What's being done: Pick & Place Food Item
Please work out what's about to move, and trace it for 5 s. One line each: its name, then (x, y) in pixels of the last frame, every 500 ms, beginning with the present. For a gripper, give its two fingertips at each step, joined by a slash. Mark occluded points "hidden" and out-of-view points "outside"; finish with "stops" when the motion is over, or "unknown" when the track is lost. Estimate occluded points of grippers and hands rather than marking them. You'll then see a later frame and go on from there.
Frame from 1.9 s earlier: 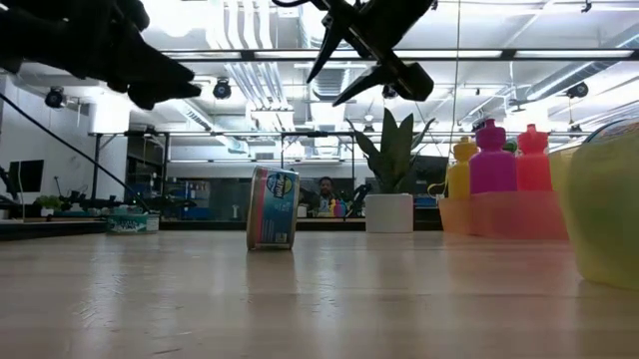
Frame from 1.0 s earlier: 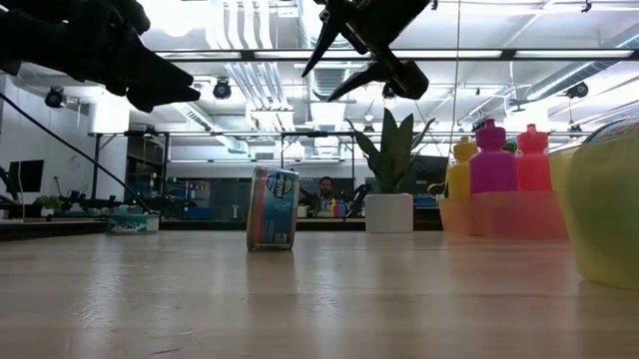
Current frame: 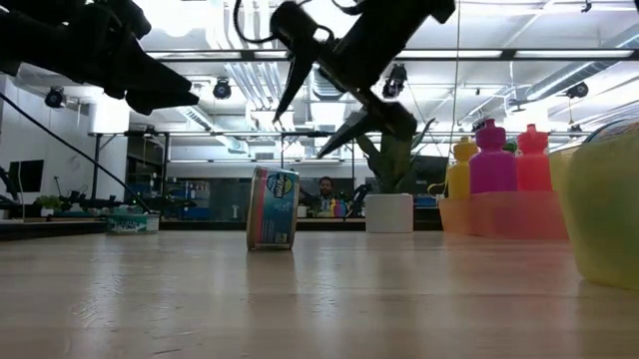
blue-labelled can with gold lid: (273, 208) (270, 209) (255, 209) (242, 209) (240, 209) (240, 209) (240, 209) (240, 209) (241, 206) (246, 185) (287, 130)
robot's left gripper: (199, 100)/(190, 87) (197, 109)/(188, 98) (193, 123)/(183, 114) (193, 123)/(183, 115) (192, 124)/(183, 115) (192, 124)/(182, 116) (190, 127)/(180, 120) (189, 134)/(178, 128) stops
robot's right gripper: (278, 119)/(317, 151) (250, 143)/(292, 173) (252, 154)/(297, 183) (265, 67)/(279, 89) (253, 61)/(241, 80) (272, 106)/(254, 113) (235, 158)/(221, 155) (236, 204)/(218, 199) (248, 217)/(236, 214) (242, 209)/(234, 208) (258, 115)/(259, 126)

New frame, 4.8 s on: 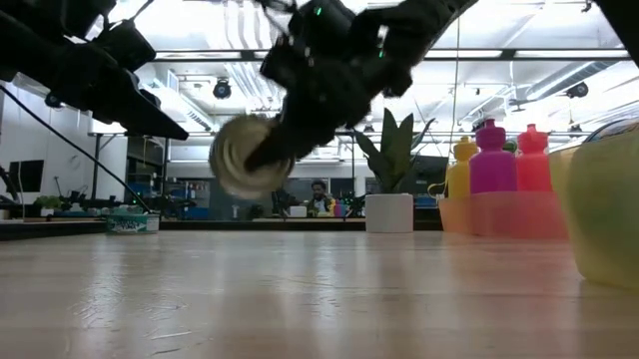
blue-labelled can with gold lid: (252, 157) (339, 91) (427, 26) hidden hidden hidden (635, 155) hidden hidden hidden hidden
yellow plastic bin: (602, 212) (602, 212) (602, 212) (602, 212) (602, 212) (599, 212) (593, 212) (591, 211) stops
robot's left gripper: (188, 136)/(178, 130) (185, 142)/(174, 136) (184, 144)/(172, 139) stops
robot's right gripper: (248, 161)/(244, 166) (289, 68)/(295, 84) (383, 14)/(383, 35) outside outside outside outside outside outside outside outside

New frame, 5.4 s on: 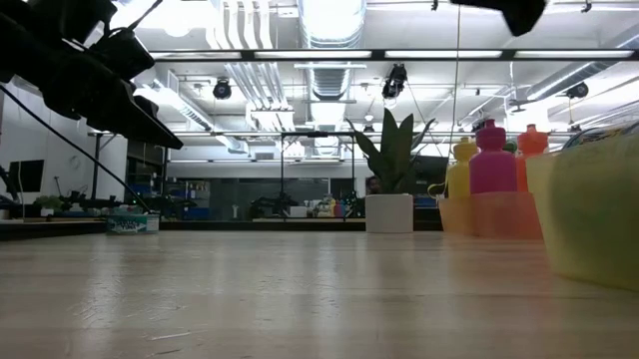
teal skipjack tuna can: (133, 224) (133, 224) (133, 224) (133, 224) (133, 224) (133, 224) (133, 224) (133, 224) (133, 224) (154, 226) (182, 228)
robot's left gripper: (182, 146)/(171, 142) (183, 146)/(177, 144) (179, 151)/(174, 156) (190, 136)/(203, 106) (159, 146)/(183, 132) (131, 199)/(160, 194) (128, 219)/(156, 219) (152, 194)/(177, 193) (128, 220)/(155, 222) (139, 222)/(167, 222) (185, 216)/(217, 204)
robot's right gripper: outside (422, 3)/(425, 32) (419, 11)/(425, 40) (418, 24)/(425, 49) (416, 59)/(428, 81) (417, 61)/(429, 84) (417, 62)/(429, 84) (417, 63)/(430, 85) (418, 66)/(431, 88) (422, 80)/(435, 100) (425, 84)/(435, 103)

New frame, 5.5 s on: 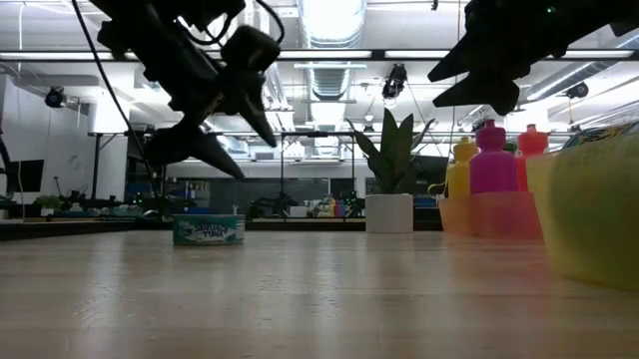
teal skipjack tuna can: (209, 229) (209, 229) (219, 230) (234, 230) (272, 232) (308, 233) (333, 233) stops
robot's left gripper: (244, 176)/(274, 145) (195, 201)/(223, 190) (182, 233)/(211, 220) (203, 234)/(231, 211) (220, 239)/(248, 212) (295, 243)/(324, 213) (301, 207)/(327, 172) (312, 132)/(322, 98) (312, 131)/(319, 103) (290, 154)/(273, 155) (309, 140)/(298, 138)
robot's right gripper: (429, 80)/(434, 103) (428, 79)/(434, 103) (428, 79)/(434, 103) (427, 81)/(434, 104) (429, 85)/(435, 108) (430, 86)/(436, 109) (437, 93)/(442, 117) (432, 83)/(437, 109) (431, 82)/(438, 109) (433, 84)/(436, 108) (386, 125)/(395, 140)

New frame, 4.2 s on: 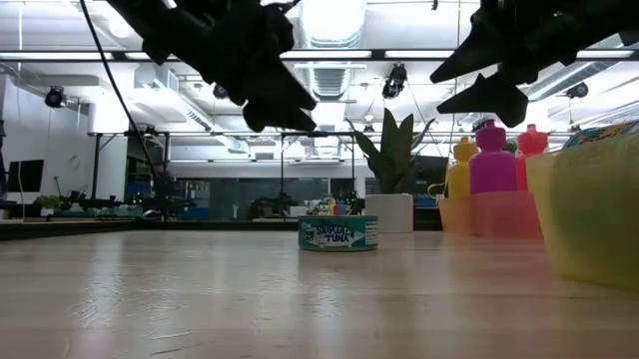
teal skipjack tuna can: (337, 233) (337, 233) (337, 233) (337, 233) (337, 233) (337, 233) (337, 233) (337, 233) (336, 233) (332, 230) (318, 213)
robot's left gripper: (314, 126)/(313, 106) (287, 157)/(268, 159) (308, 171)/(298, 172) (312, 190)/(306, 190) (314, 188)/(308, 191) (314, 201)/(309, 204) (313, 216)/(309, 220) (315, 210)/(312, 214) (306, 208)/(301, 211) (305, 209)/(299, 212) (276, 236)/(267, 244)
robot's right gripper: (431, 82)/(437, 109) (422, 94)/(430, 115) (380, 138)/(389, 149) (381, 139)/(387, 150) (383, 165)/(388, 172) (379, 172)/(385, 179) stops

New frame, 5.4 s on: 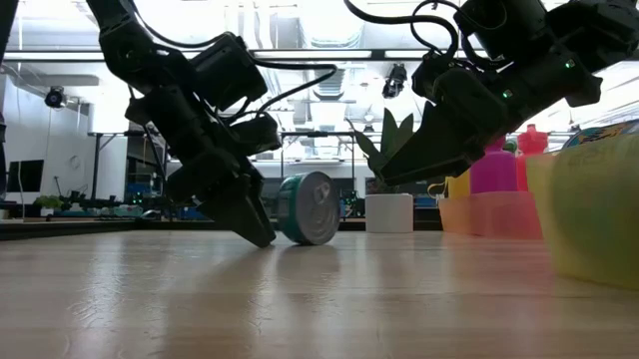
teal skipjack tuna can: (309, 208) (309, 208) (309, 208) (304, 208) (300, 208) (298, 208) (305, 208) (305, 205) (315, 176) (365, 82) (395, 26)
robot's left gripper: (273, 240)/(265, 247) (280, 235)/(274, 240) (250, 155)/(251, 140) (238, 117)/(243, 102) (219, 140)/(224, 128) (213, 144)/(217, 134) (213, 144)/(217, 134) (213, 144)/(217, 134) (213, 144)/(217, 134) (211, 145)/(216, 136) (215, 140)/(218, 139)
robot's right gripper: (382, 175)/(386, 183) (381, 174)/(386, 183) (380, 169)/(384, 179) (337, 106)/(320, 113) (298, 143)/(277, 147) (299, 200)/(278, 200) (293, 199)/(281, 198) (291, 199)/(283, 199) (288, 167)/(282, 170) (323, 62)/(322, 68) outside/(411, 7)

